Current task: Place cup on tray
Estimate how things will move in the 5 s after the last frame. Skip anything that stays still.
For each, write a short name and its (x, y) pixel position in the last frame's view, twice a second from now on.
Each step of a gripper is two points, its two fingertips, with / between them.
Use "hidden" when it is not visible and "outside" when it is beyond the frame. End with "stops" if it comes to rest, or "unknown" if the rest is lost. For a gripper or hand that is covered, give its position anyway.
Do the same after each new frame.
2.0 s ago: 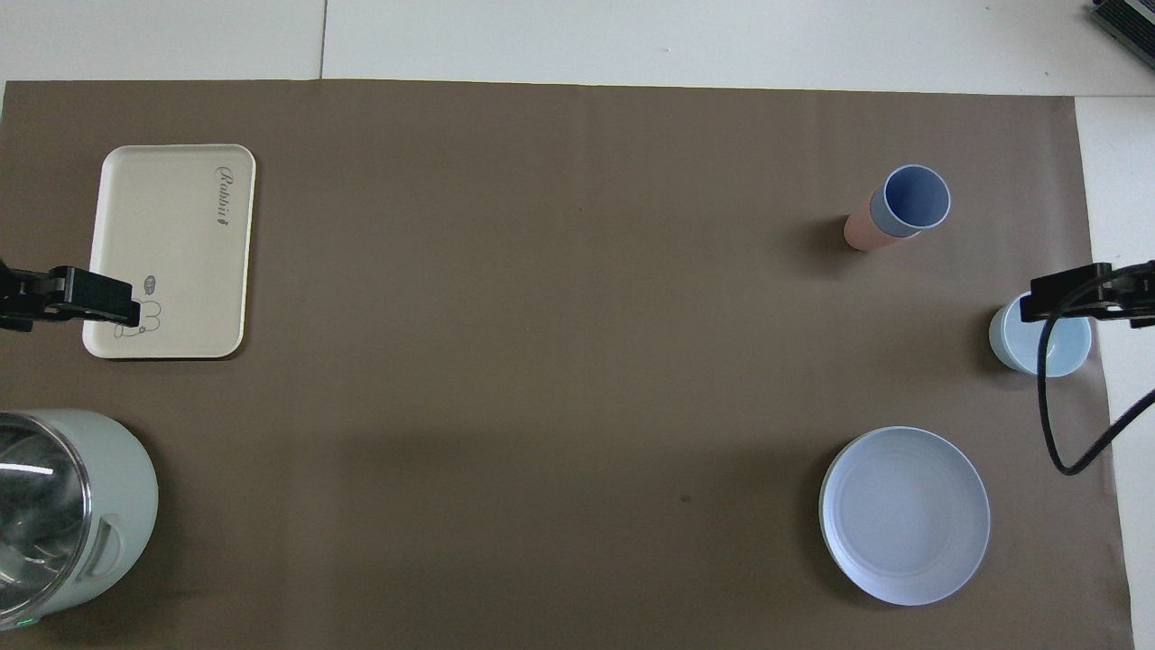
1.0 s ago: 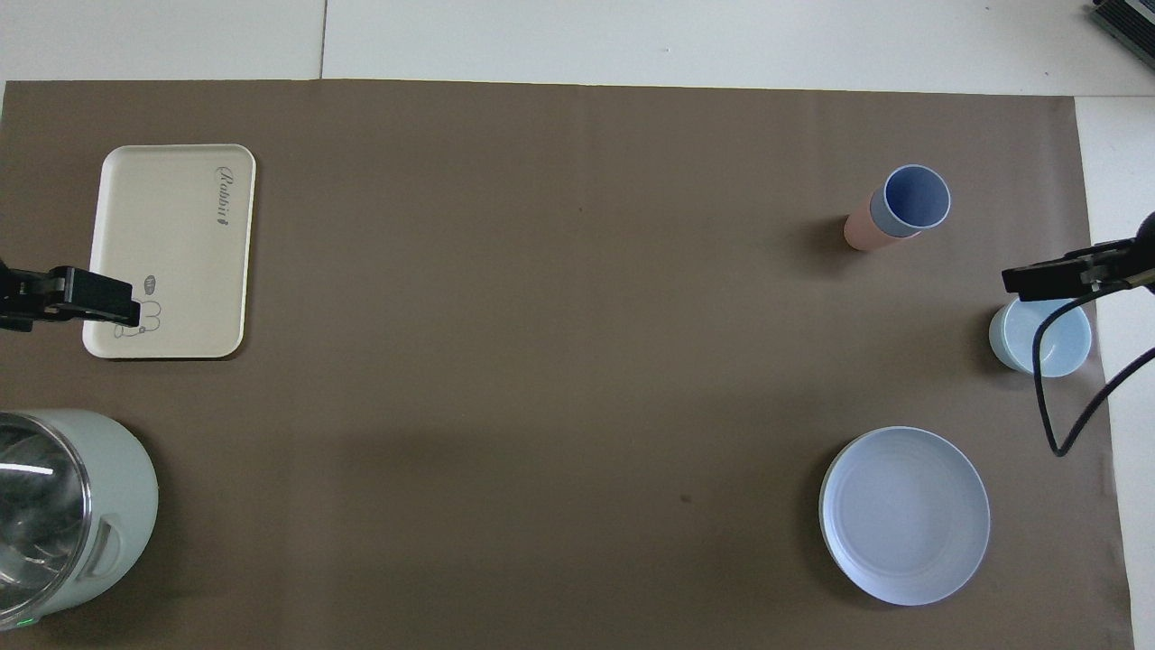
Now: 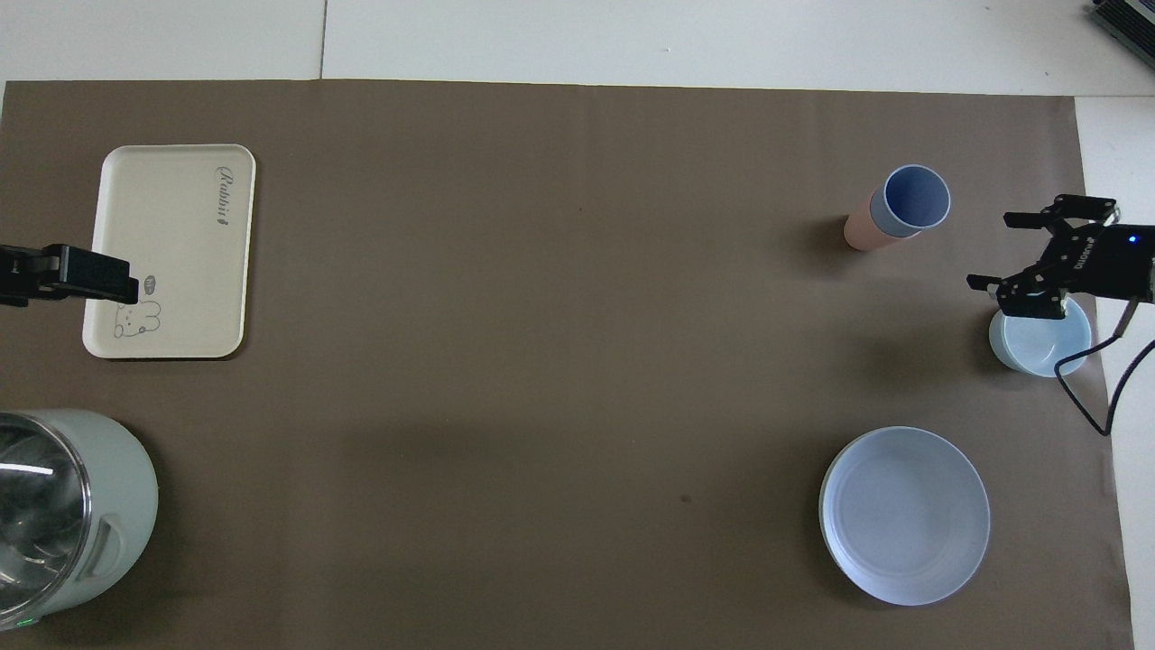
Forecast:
blue cup: (906, 204) (906, 204) (906, 204) (906, 204) (906, 203) (905, 202) (897, 197) (897, 197) (872, 156) (737, 143) (589, 191)
pink cup: (888, 215) (888, 215) (888, 215) (888, 215) (888, 214) (888, 213) (881, 210) (881, 209) (858, 175) (728, 166) (588, 208)
robot's left gripper: (126, 290)/(22, 293) (133, 292)/(27, 293) (140, 296)/(38, 298) (149, 304)/(47, 305) (184, 313)/(83, 309) (179, 313)/(77, 310) (174, 316)/(73, 313) (172, 316)/(71, 314) (206, 317)/(113, 315) (291, 281)/(215, 286) (427, 222)/(357, 242)
robot's right gripper: (1005, 220)/(971, 278) (951, 211)/(922, 264) (931, 203)/(902, 254) (913, 199)/(883, 249) (900, 192)/(869, 240) (898, 189)/(866, 236) (885, 188)/(855, 233) (883, 187)/(856, 228) (880, 154)/(849, 197) (729, 131)/(682, 168) (596, 203)/(543, 237)

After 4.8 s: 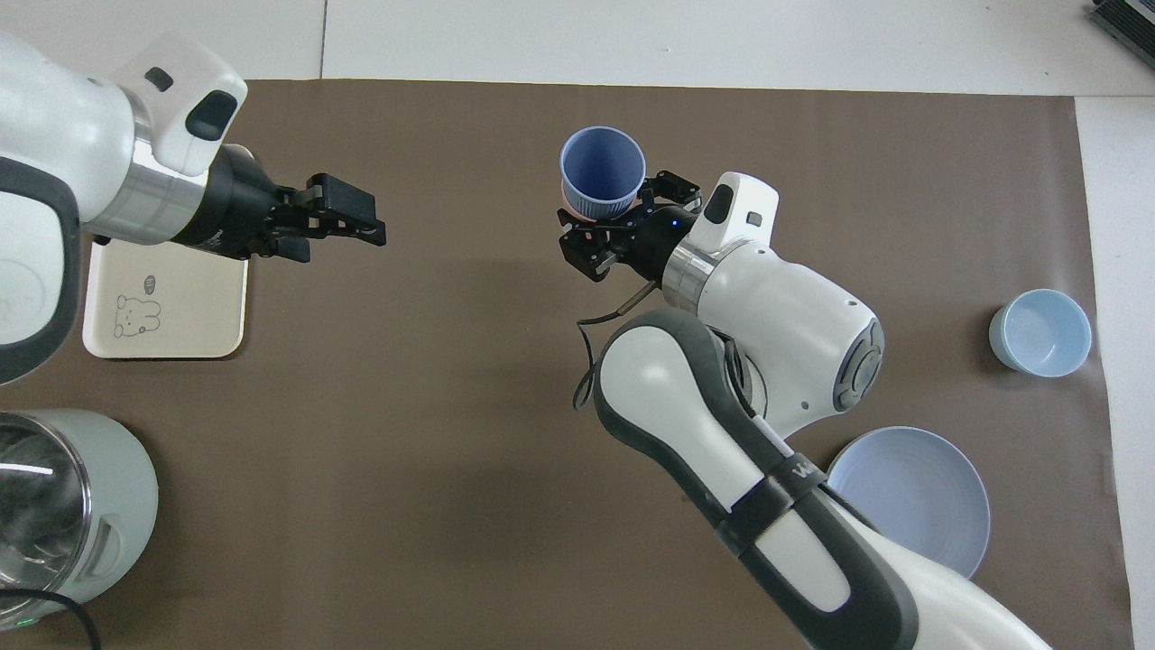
blue cup: (601, 173) (571, 218) (571, 219) (572, 217) (574, 216) (575, 216) (551, 206) (339, 160) (199, 188) (152, 227) (160, 239)
pink cup: (599, 191) (571, 233) (571, 233) (572, 231) (574, 231) (575, 231) (568, 239) (584, 226) (691, 168) (819, 148) (876, 170)
robot's left gripper: (372, 233)/(302, 249) (479, 201)/(414, 225) (544, 192)/(486, 214) (551, 185)/(504, 204) (564, 217)/(537, 227) (541, 226)/(537, 227) (518, 216)/(514, 218) (302, 162)/(298, 163) (128, 172)/(123, 172) (112, 232)/(108, 232) (137, 244)/(133, 245)
robot's right gripper: (618, 177)/(566, 211) (588, 222)/(536, 256) (600, 209)/(549, 247) (597, 212)/(547, 249) (599, 211)/(549, 249) (597, 214)/(548, 252) (589, 218)/(540, 257) (606, 208)/(556, 245) (702, 155)/(651, 187) (853, 134)/(810, 167) (892, 158)/(858, 196)

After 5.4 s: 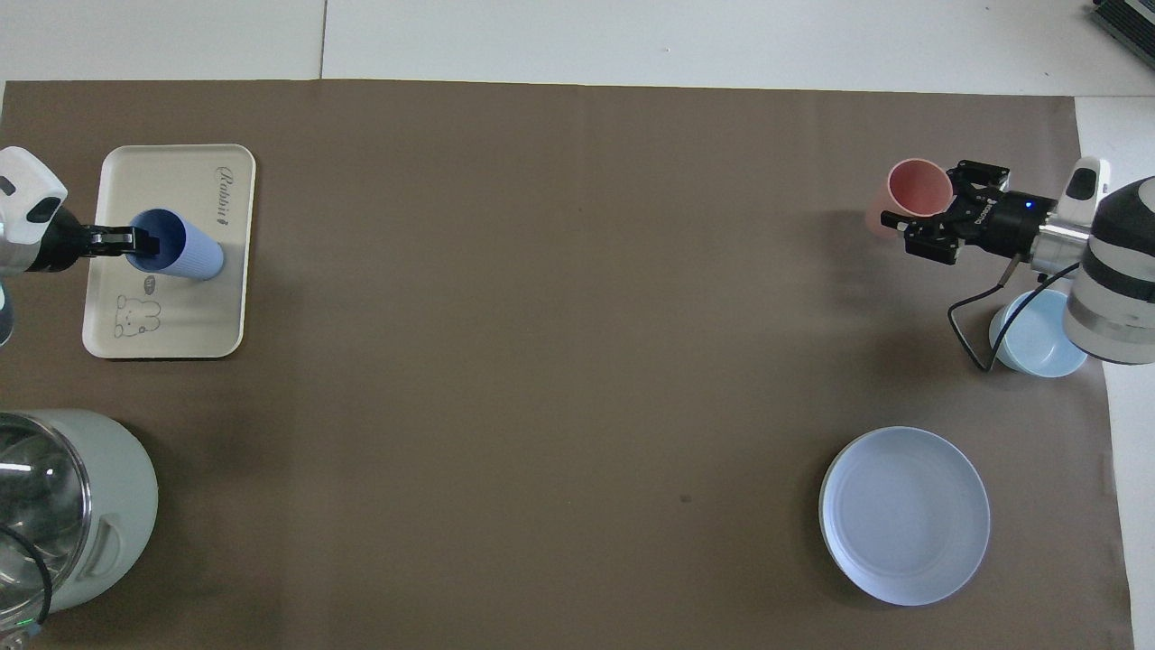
robot's left gripper: (153, 243)/(131, 244) (155, 221)/(92, 225) (211, 218)/(126, 222) (177, 279)/(74, 280) (164, 297)/(57, 297) (122, 285)/(12, 287) (132, 290)/(24, 292) (140, 294)/(33, 295) stops
robot's right gripper: (911, 175)/(881, 214) (914, 182)/(885, 222) (902, 186)/(874, 226) (901, 184)/(869, 231) (908, 174)/(875, 223) (955, 139)/(914, 194) (973, 158)/(904, 198) (1071, 255)/(977, 264) outside/(1057, 327) (1118, 337)/(1016, 328) (1105, 334)/(1004, 326)

